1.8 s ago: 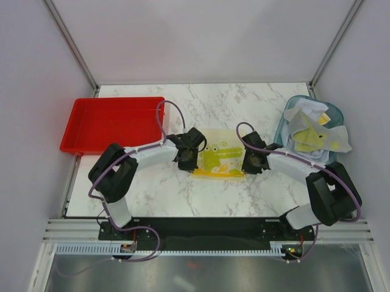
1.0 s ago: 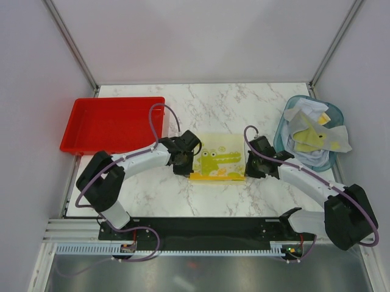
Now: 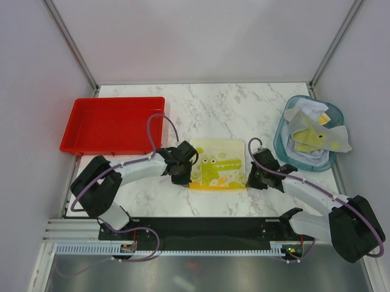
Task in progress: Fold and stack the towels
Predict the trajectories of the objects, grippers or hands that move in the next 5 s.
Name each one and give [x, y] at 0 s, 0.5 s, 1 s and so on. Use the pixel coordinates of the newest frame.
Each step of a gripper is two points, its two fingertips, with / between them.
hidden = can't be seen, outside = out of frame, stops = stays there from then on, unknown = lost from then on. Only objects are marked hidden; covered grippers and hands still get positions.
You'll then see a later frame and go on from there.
robot's left gripper: [188, 185]/[188, 185] [186, 186]/[190, 187] [192, 148]/[201, 148] [188, 144]/[196, 144] [190, 142]/[197, 142] [189, 135]/[198, 137] [190, 138]/[197, 141] [191, 139]/[196, 142] [193, 141]/[195, 141] [197, 139]/[197, 139] [194, 133]/[194, 133]
robot's right gripper: [247, 185]/[247, 185] [247, 185]/[249, 186] [239, 154]/[241, 154] [237, 147]/[239, 147] [239, 146]/[242, 146] [236, 137]/[242, 136] [235, 141]/[241, 140] [238, 143]/[244, 142] [240, 141]/[245, 140] [242, 141]/[242, 141] [245, 131]/[245, 131]

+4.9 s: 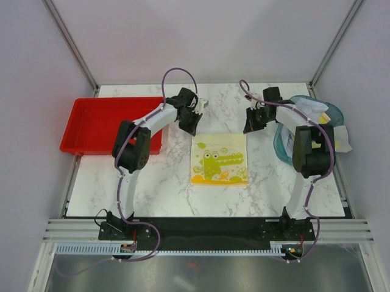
yellow crocodile towel: [219, 159] [219, 161] [219, 165] [220, 168] [220, 169] [221, 171] stops
robot's left gripper: [195, 135]/[195, 135] [194, 135]/[194, 135] [193, 156]/[193, 156] [191, 167]/[191, 167] [191, 173]/[191, 173] [182, 174]/[190, 179] [191, 171]/[199, 174] [194, 173]/[202, 175] [189, 175]/[201, 178] [185, 172]/[197, 172] [195, 173]/[203, 174]
robot's right gripper: [245, 132]/[245, 132] [247, 135]/[247, 135] [249, 149]/[249, 149] [250, 164]/[250, 164] [250, 171]/[250, 171] [250, 172]/[253, 173] [245, 171]/[247, 172] [242, 174]/[245, 175] [243, 178]/[245, 179] [240, 160]/[250, 162] [241, 161]/[252, 163]

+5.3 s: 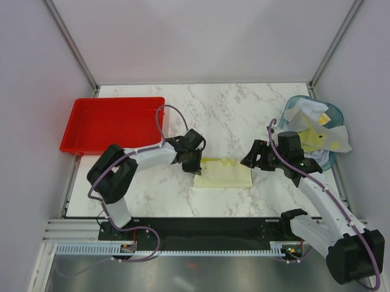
yellow crocodile towel: [223, 173] [204, 149] [170, 132] [153, 120] [145, 123] [137, 124] [132, 120] stops
robot's left gripper: [200, 172]/[200, 172] [184, 144]/[184, 144] [148, 118]/[148, 118] [130, 119]/[130, 119] [122, 126]/[122, 126] [116, 127]/[116, 127] [100, 124]/[114, 123] [124, 113]/[137, 110] [130, 124]/[140, 123] [135, 103]/[154, 101] [174, 132]/[192, 135]
robot's right gripper: [241, 162]/[253, 163] [242, 155]/[257, 156] [244, 155]/[260, 156] [245, 152]/[262, 153] [245, 150]/[263, 151] [245, 150]/[262, 151] [244, 150]/[261, 151] [246, 141]/[263, 143] [246, 139]/[264, 141] [260, 111]/[280, 117] [284, 103]/[300, 113]

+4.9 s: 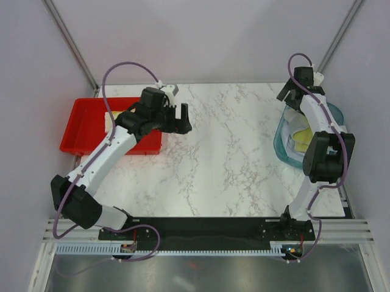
grey and yellow-green towel: [315, 133] [315, 133] [286, 124] [237, 111] [220, 144] [218, 148] [218, 148] [218, 148] [218, 148] [219, 148] [224, 139]
robot's left gripper: [171, 125]/[190, 128] [174, 132]/[192, 134] [172, 126]/[191, 128] [168, 126]/[186, 128] [171, 145]/[187, 147] [187, 156]/[200, 156] [206, 177]/[220, 179] [213, 182]/[227, 183] [219, 191]/[230, 191] [230, 193]/[233, 193] [231, 159]/[231, 159]
robot's right gripper: [283, 101]/[300, 111] [291, 107]/[304, 117] [301, 80]/[301, 80] [245, 88]/[245, 88] [232, 171]/[239, 173] [230, 154]/[238, 156] [236, 151]/[244, 155] [240, 158]/[240, 158] [241, 155]/[241, 155] [242, 154]/[242, 154] [252, 109]/[252, 109]

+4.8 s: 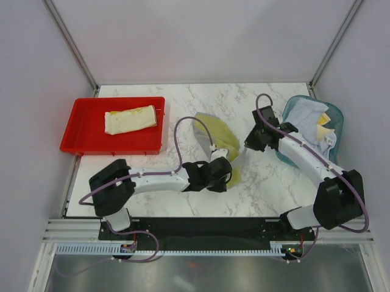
grey and yellow-green towel: [219, 147] [230, 127] [240, 145] [225, 127] [217, 125] [216, 135] [217, 138] [218, 141] stops
robot's left gripper: [226, 187]/[226, 187] [206, 133]/[206, 133] [197, 103]/[197, 103] [196, 86]/[196, 86] [196, 87]/[196, 87] [195, 122]/[195, 122] [193, 143]/[193, 143] [181, 146]/[186, 154] [188, 138]/[201, 143] [189, 157]/[200, 153] [192, 157]/[201, 151]
robot's right gripper: [246, 145]/[246, 145] [277, 91]/[277, 91] [264, 81]/[264, 81] [245, 80]/[245, 80] [243, 77]/[243, 77] [242, 120]/[242, 120] [242, 145]/[242, 145] [241, 154]/[241, 154] [243, 158]/[243, 158] stops

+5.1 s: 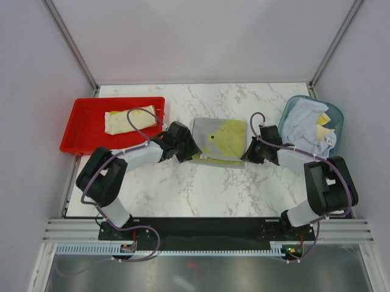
grey and yellow-green towel: [218, 142] [218, 142] [219, 144] [219, 145] [220, 147] [219, 147] [220, 148] [217, 151] [215, 152] stops
robot's left gripper: [192, 157]/[201, 152] [193, 153]/[200, 148] [196, 150]/[196, 150] [190, 158]/[190, 158] [185, 161]/[190, 160] [193, 144]/[199, 143] [195, 159]/[198, 159] [192, 166]/[196, 166] [201, 167]/[206, 168] [192, 175]/[196, 175] [193, 133]/[199, 133]
robot's right gripper: [242, 159]/[242, 159] [242, 159]/[242, 159] [242, 158]/[242, 158] [242, 168]/[242, 168] [242, 168]/[246, 170] [240, 159]/[242, 160] [242, 163]/[242, 163] [238, 169]/[238, 169] [239, 170]/[239, 170] [240, 169]/[240, 169] [241, 137]/[241, 137]

